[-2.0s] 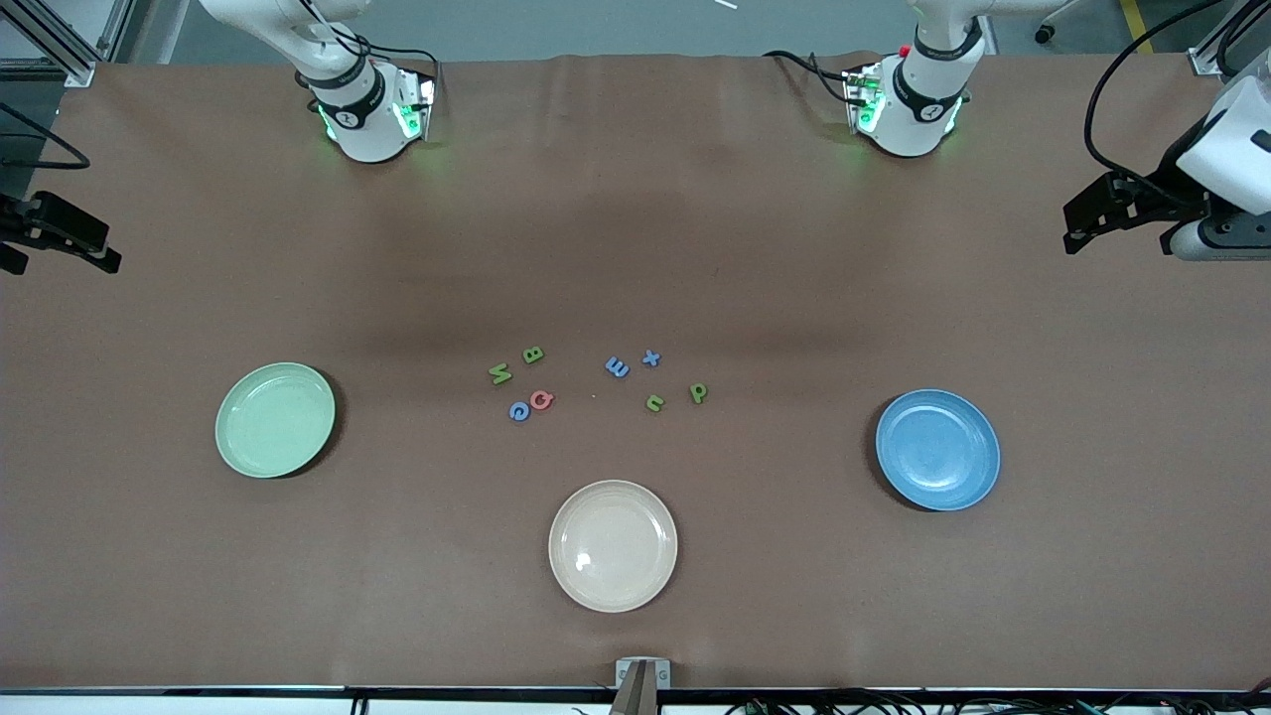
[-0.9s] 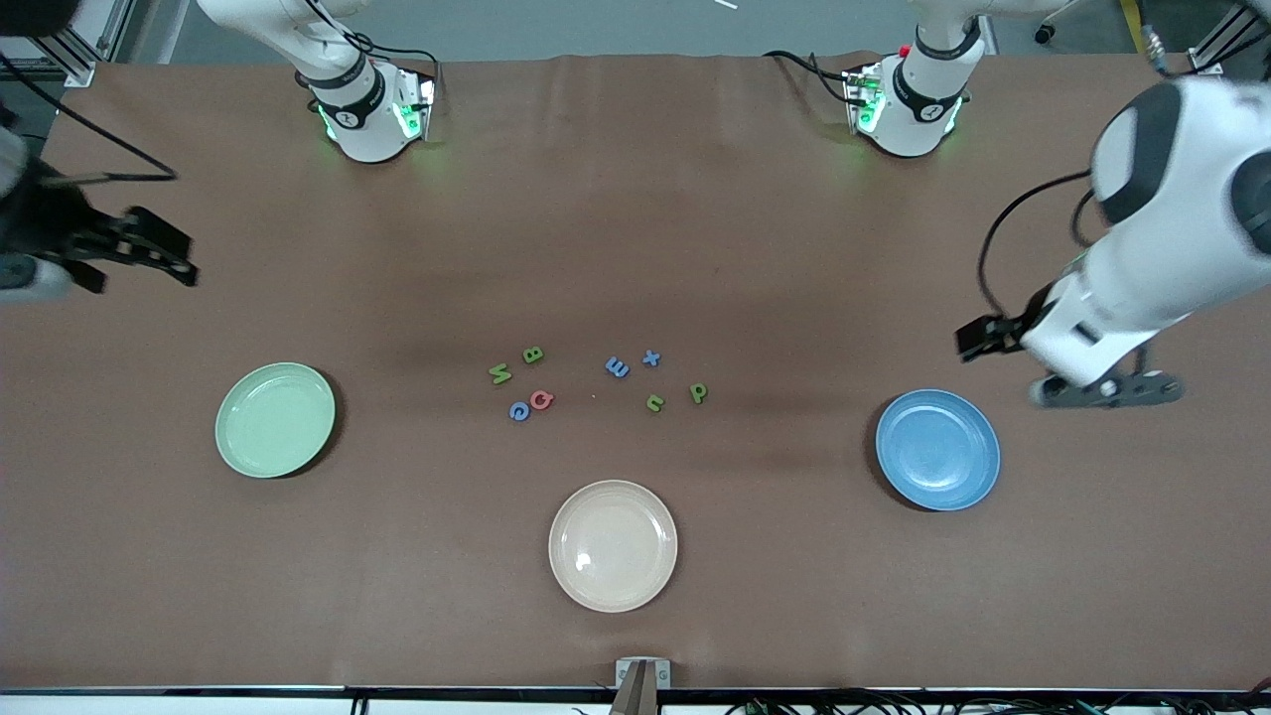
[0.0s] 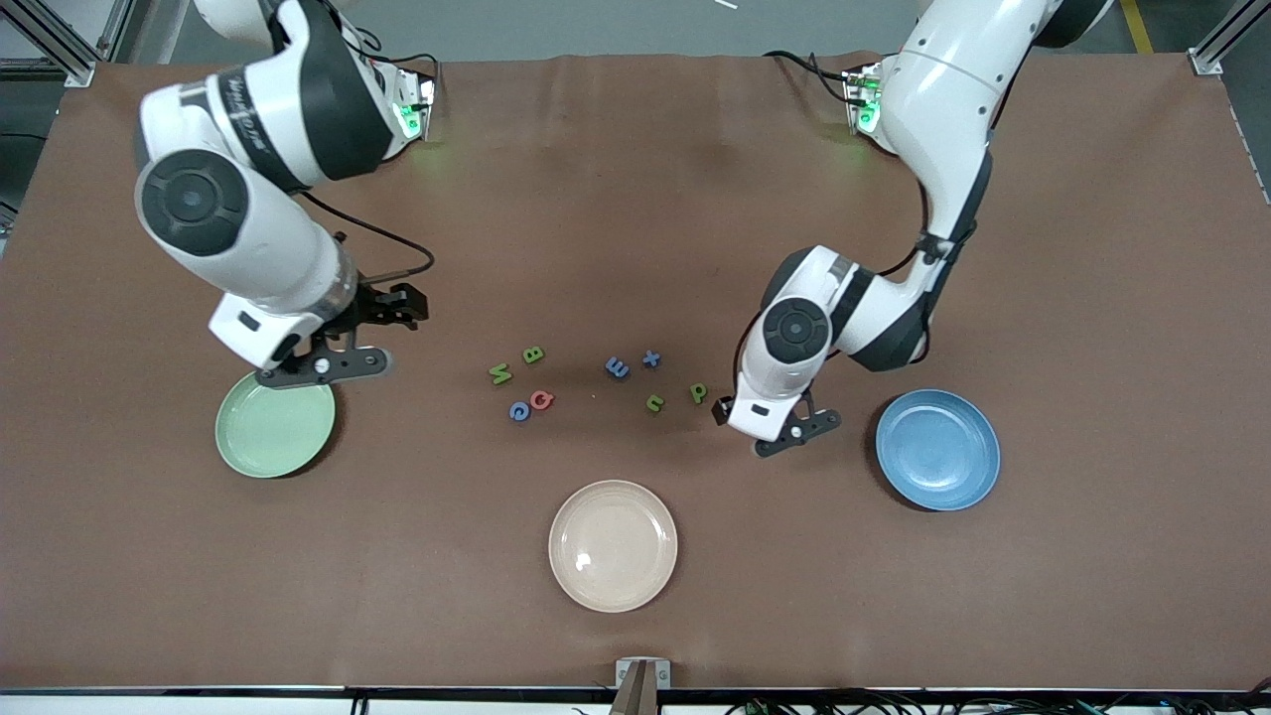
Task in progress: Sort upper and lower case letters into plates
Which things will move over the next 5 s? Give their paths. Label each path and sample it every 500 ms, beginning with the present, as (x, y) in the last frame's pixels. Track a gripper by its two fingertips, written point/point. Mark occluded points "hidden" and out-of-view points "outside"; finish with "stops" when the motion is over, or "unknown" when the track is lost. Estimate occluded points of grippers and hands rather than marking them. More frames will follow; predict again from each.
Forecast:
green letter p: (697, 393) hidden hidden hidden hidden hidden hidden hidden hidden (961, 445) (961, 445)
robot's left gripper: (730, 417)/(780, 397) (689, 406)/(730, 387) (687, 401)/(719, 384) (696, 397)/(708, 390) (766, 421)/(778, 411) (896, 457)/(907, 446) (953, 465)/(973, 443) (906, 474)/(943, 434) (771, 445)/(808, 408) (685, 426)/(711, 392) (641, 422)/(659, 390)
robot's right gripper: (342, 333)/(414, 323) (416, 373)/(478, 367) (452, 392)/(505, 390) (467, 379)/(515, 380) (479, 370)/(523, 372) (482, 370)/(521, 372) (486, 372)/(517, 374) (490, 374)/(512, 375) (477, 375)/(499, 377) (338, 385)/(363, 384) (272, 387)/(296, 384)

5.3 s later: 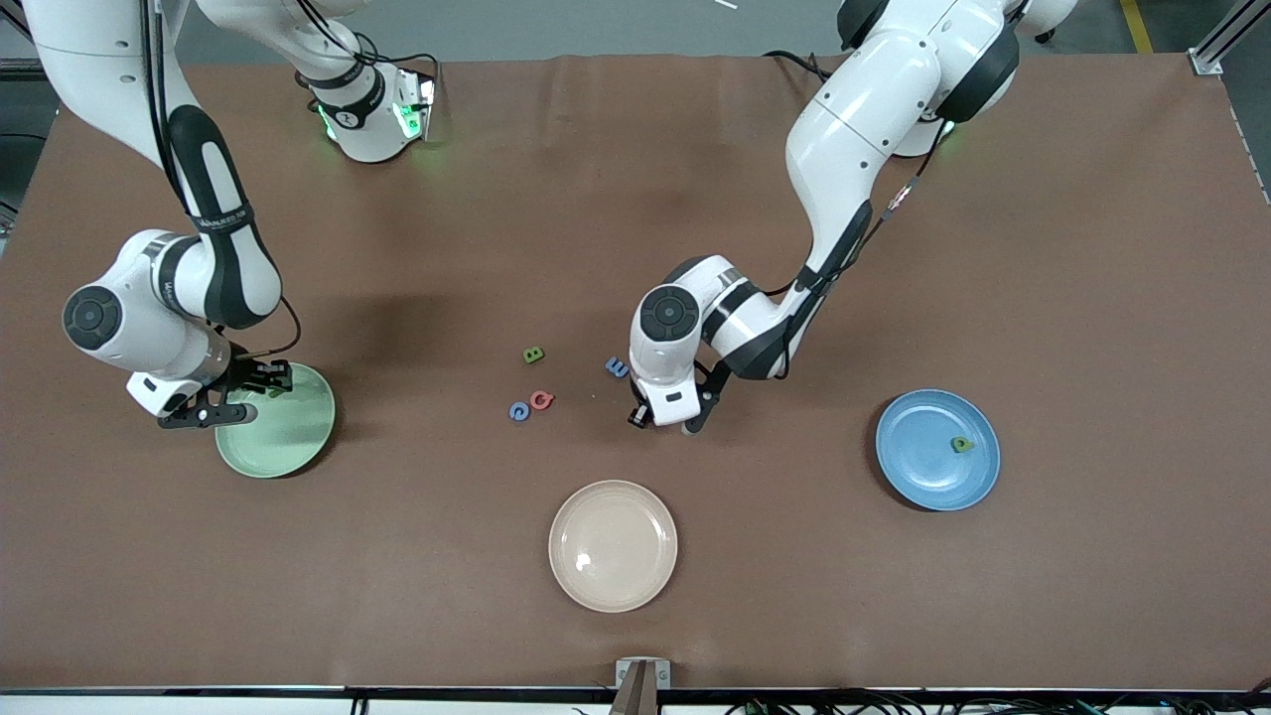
robot's left gripper: (645, 418)/(657, 395) (685, 424)/(691, 410) (823, 469)/(831, 455) (915, 448)/(925, 436) (915, 450)/(936, 423) (782, 423)/(815, 382) (681, 389)/(704, 348) (646, 382)/(659, 343) (649, 379)/(659, 345) (644, 369)/(650, 348) (662, 386)/(666, 373)
robot's right gripper: (265, 389)/(288, 386) (268, 386)/(291, 384) (268, 387)/(290, 385) (264, 387)/(298, 384) (301, 379)/(352, 372) (425, 349)/(478, 344) (476, 358)/(527, 343) (499, 373)/(546, 352) (508, 369)/(549, 349) (515, 363)/(552, 344) (527, 358)/(544, 350)

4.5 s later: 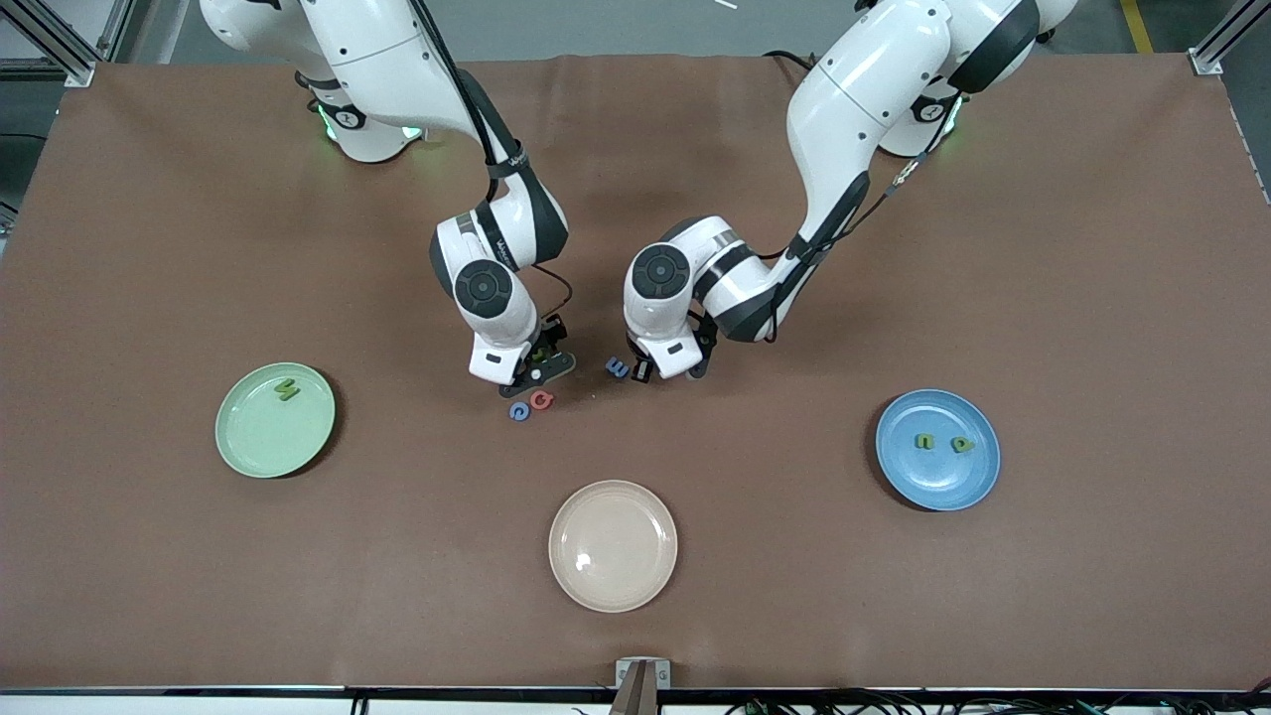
robot's left gripper: (644, 369)/(650, 348) (664, 387)/(667, 374) (759, 429)/(764, 415) (876, 460)/(883, 446) (925, 454)/(933, 441) (892, 465)/(921, 425) (770, 436)/(803, 393) (666, 394)/(697, 351) (616, 383)/(645, 341) (605, 373)/(632, 336) (609, 371)/(629, 339)
robot's right gripper: (515, 363)/(552, 344) (527, 358)/(544, 350) (488, 356)/(505, 348) (331, 394)/(350, 384) (270, 411)/(288, 401) (295, 419)/(312, 409) (295, 424)/(322, 408) (296, 420)/(344, 398) (399, 387)/(448, 402) (469, 385)/(504, 423) (496, 396)/(528, 434)

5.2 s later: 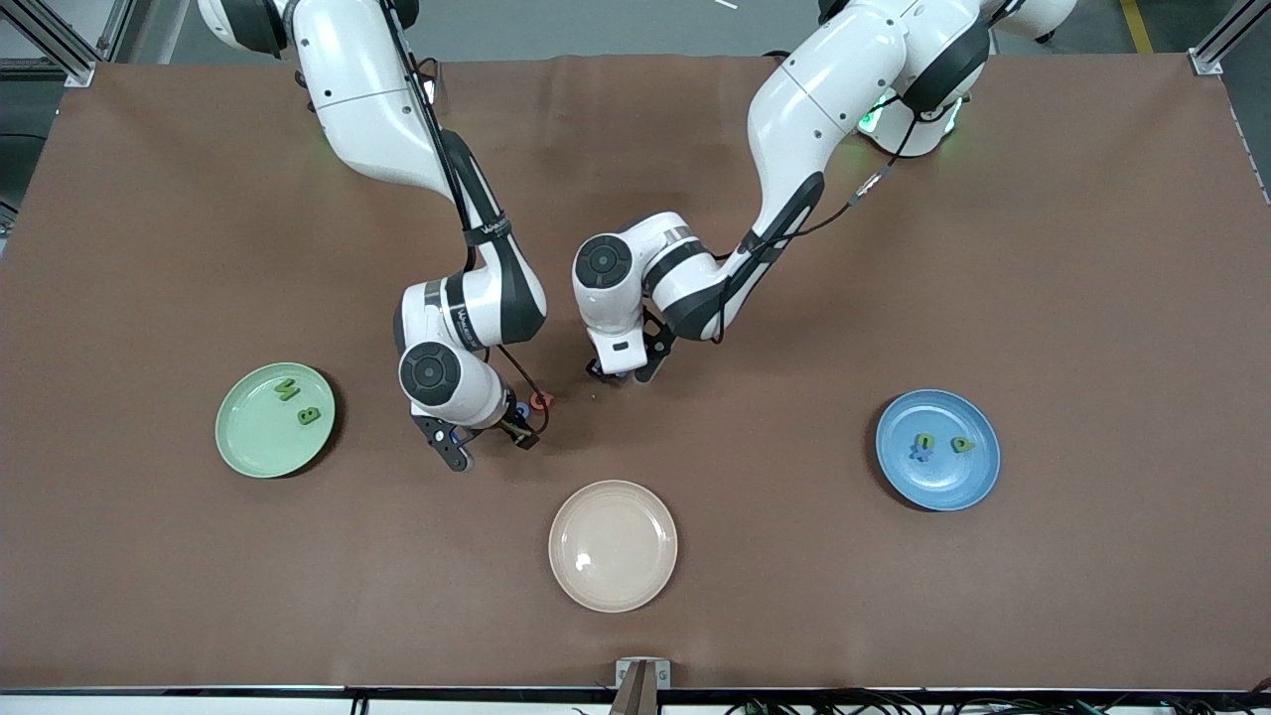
blue letter G: (518, 411) hidden hidden hidden hidden hidden hidden hidden hidden (282, 437) hidden
robot's left gripper: (609, 373)/(628, 342) (613, 374)/(624, 356) (648, 395)/(655, 382) (768, 442)/(776, 428) (879, 469)/(888, 455) (930, 464)/(940, 451) (947, 466)/(959, 451) (944, 485)/(976, 442) (934, 473)/(976, 431) (950, 443)/(1000, 404) (964, 426)/(1022, 392)
robot's right gripper: (500, 397)/(529, 432) (511, 394)/(534, 421) (518, 400)/(531, 415) (518, 401)/(530, 415) (454, 410)/(470, 420) (309, 424)/(329, 427) (266, 423)/(285, 423) (258, 427)/(277, 427) (272, 433)/(293, 432) (280, 418)/(331, 422) (413, 371)/(465, 387)

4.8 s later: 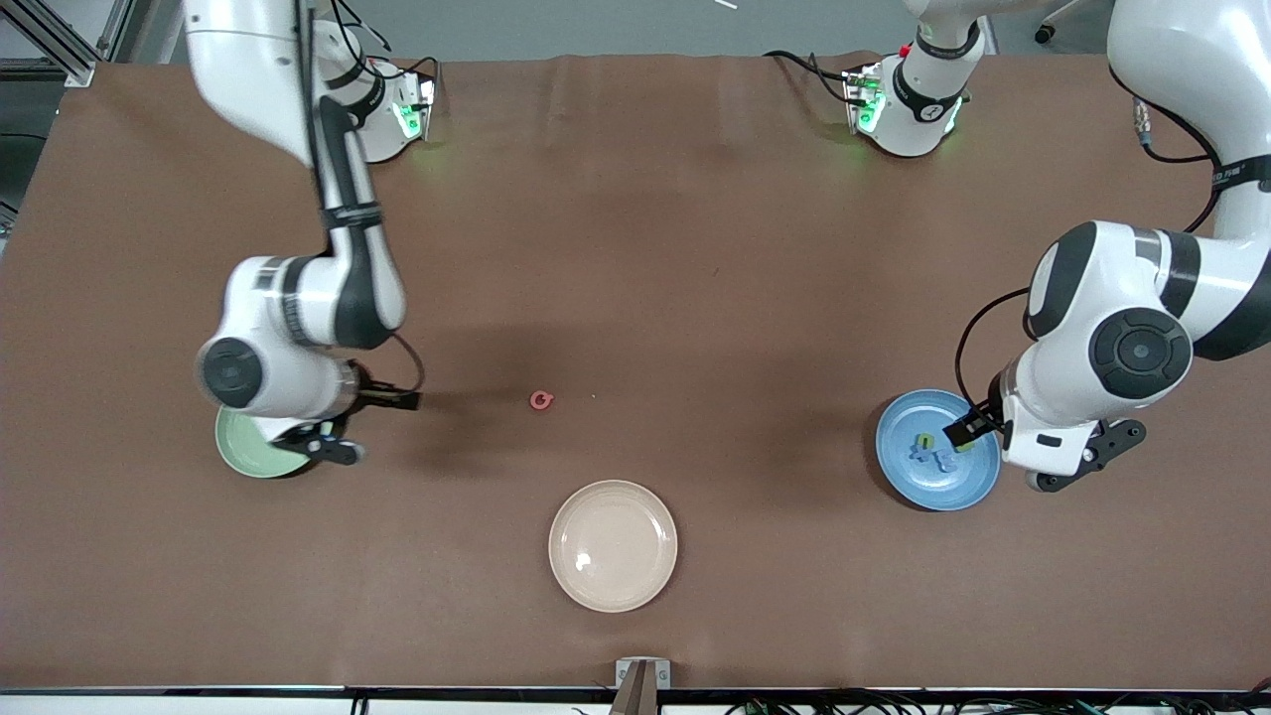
red letter Q: (540, 399) (540, 399) (540, 399) (540, 399) hidden hidden hidden (280, 403) (242, 401) (250, 410) (257, 417)
robot's left gripper: (960, 430)/(1015, 395) (965, 415)/(1025, 382) (973, 392)/(1036, 357) (1009, 366)/(1086, 343) (1044, 334)/(1134, 323) (1089, 278)/(1182, 274) (1089, 268)/(1181, 264) (1079, 268)/(1168, 266) stops
robot's right gripper: (354, 388)/(407, 400) (486, 362)/(536, 381) (515, 382)/(561, 403) (525, 385)/(563, 402) (537, 393)/(555, 401) (533, 396)/(550, 404) (449, 398)/(469, 404) (315, 400)/(336, 401) (236, 399)/(256, 397) (245, 410)/(264, 408) (249, 416)/(268, 414)

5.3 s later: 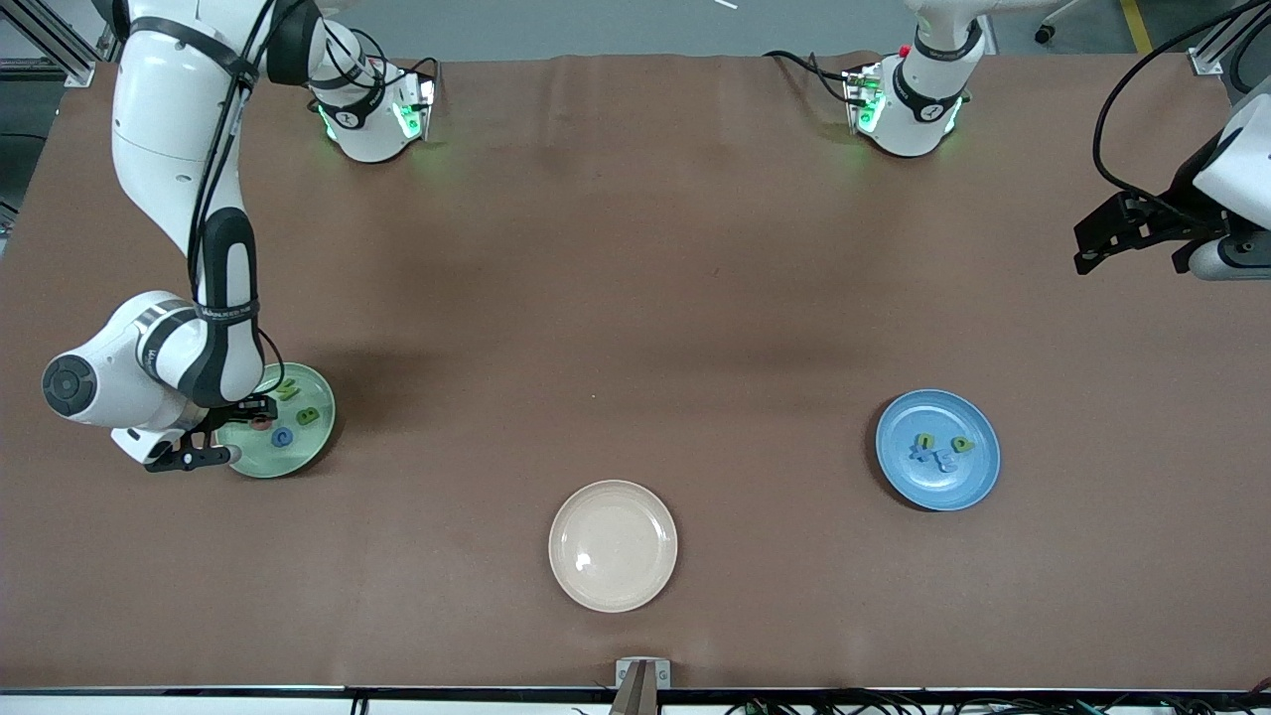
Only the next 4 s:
robot's left gripper: (1080, 269)/(1170, 267) (1081, 268)/(1171, 266) (1082, 265)/(1172, 263) (1080, 264)/(1171, 262) (1080, 263)/(1171, 262) (1074, 262)/(1163, 260) (1064, 251)/(1153, 248) stops
robot's right gripper: (247, 417)/(274, 414) (231, 429)/(282, 421) (226, 429)/(280, 425) (179, 409)/(238, 406) (101, 340)/(174, 336) (51, 276)/(133, 275) (48, 275)/(130, 275) (46, 277)/(129, 276) (24, 275)/(108, 276)

